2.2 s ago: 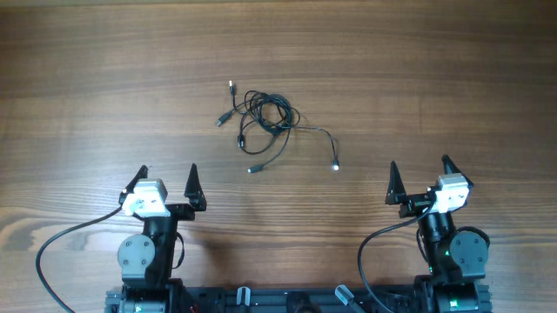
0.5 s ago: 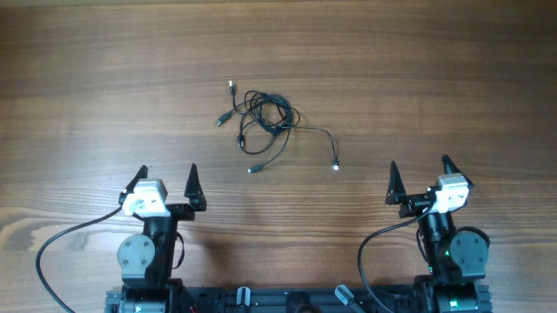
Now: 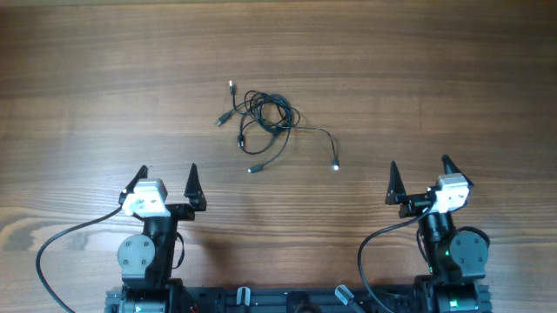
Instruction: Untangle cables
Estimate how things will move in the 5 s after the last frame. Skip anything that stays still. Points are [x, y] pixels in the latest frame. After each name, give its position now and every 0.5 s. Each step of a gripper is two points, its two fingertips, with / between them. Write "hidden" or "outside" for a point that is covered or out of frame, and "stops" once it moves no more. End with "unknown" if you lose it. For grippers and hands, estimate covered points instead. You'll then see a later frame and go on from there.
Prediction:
robot's left gripper: [147, 167]/[193, 165] [147, 167]/[193, 165] [147, 167]/[193, 165] [145, 164]/[191, 163] [128, 154]/[180, 154] [99, 155]/[158, 157] [117, 158]/[170, 156] [142, 156]/[189, 155] [140, 152]/[187, 153] [119, 122]/[172, 114] [182, 120]/[199, 114]

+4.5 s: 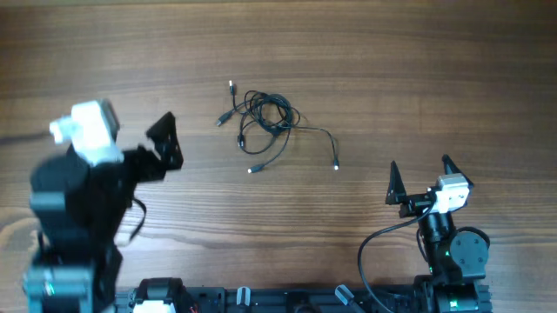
tangled black cables: [271, 123] [271, 123] [271, 123] [271, 123] [271, 123] [271, 123] [271, 123] [271, 123] [271, 123] [270, 123] [258, 146]
robot's left gripper: [119, 122]/[172, 114] [182, 120]/[199, 114] [201, 137]/[201, 137] [229, 169]/[229, 169] [216, 153]/[246, 137] [229, 159]/[242, 153] [233, 162]/[236, 161] [202, 162]/[233, 139] [217, 153]/[249, 134] [232, 148]/[237, 145] [200, 183]/[215, 177]

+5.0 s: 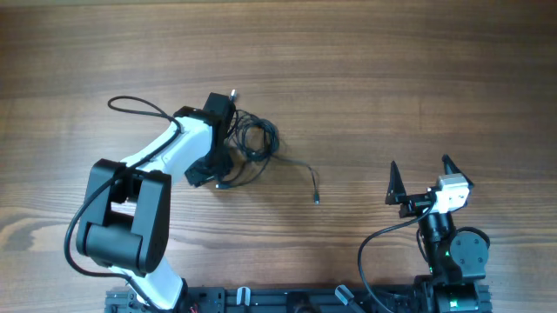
tangled black cables: [258, 146] [256, 148] [255, 150] [254, 151] [258, 148] [263, 129] [265, 114] [265, 146] [268, 155] [269, 153] [271, 151]
robot's left gripper: [200, 183]/[215, 177] [207, 132]/[234, 122] [228, 155]/[253, 148] [231, 136]/[253, 130] [249, 139]/[252, 138] [247, 90]/[247, 90] [250, 99]/[250, 100] [263, 135]/[264, 135] [268, 137]/[268, 137] [268, 136]/[268, 137] [271, 131]/[271, 131]

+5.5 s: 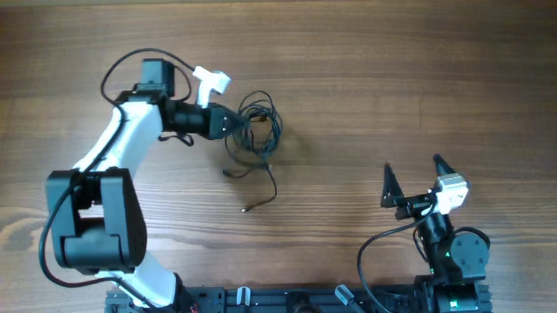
tangled black cables: [258, 140] [263, 141] [263, 141] [262, 140] [262, 140] [266, 141] [269, 142] [272, 141] [270, 138] [264, 130] [261, 131]
robot's left gripper: [249, 123]/[249, 123] [252, 126]/[252, 126] [252, 124]/[252, 124] [252, 123]/[252, 124] [252, 122]/[252, 123] [257, 125]/[257, 125] [261, 126]/[261, 126] [261, 125]/[261, 126] [260, 116]/[260, 116] [251, 113]/[251, 113] [248, 112]/[248, 112]
robot's right gripper: [387, 165]/[433, 156] [359, 183]/[387, 160] [319, 155]/[331, 147] [280, 168]/[282, 170] [269, 163]/[274, 167] [265, 161]/[269, 165] [269, 159]/[271, 162] [266, 134]/[266, 134] [278, 134]/[278, 134] [276, 134]/[276, 134] [274, 150]/[275, 151]

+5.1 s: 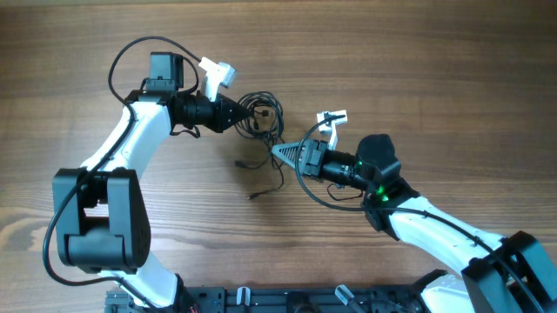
tangled black cables: [261, 131] [262, 136] [263, 140] [264, 144] stops
robot's left gripper: [248, 112]/[248, 113] [258, 118]/[258, 118] [258, 117]/[259, 118] [258, 114]/[259, 115] [257, 110]/[257, 110] [245, 107]/[265, 114] [244, 107]/[264, 114] [244, 107]/[264, 114] [244, 107]/[264, 114] [244, 107]/[264, 114] [247, 119]/[247, 119]
robot's right gripper: [275, 150]/[275, 151] [280, 144]/[280, 145] [282, 144]/[287, 147] [299, 137]/[315, 147] [305, 137]/[319, 146] [305, 135]/[323, 144] [306, 146]/[325, 158] [306, 146]/[325, 158] [306, 146]/[325, 158] [306, 146]/[325, 158] [306, 141]/[325, 152]

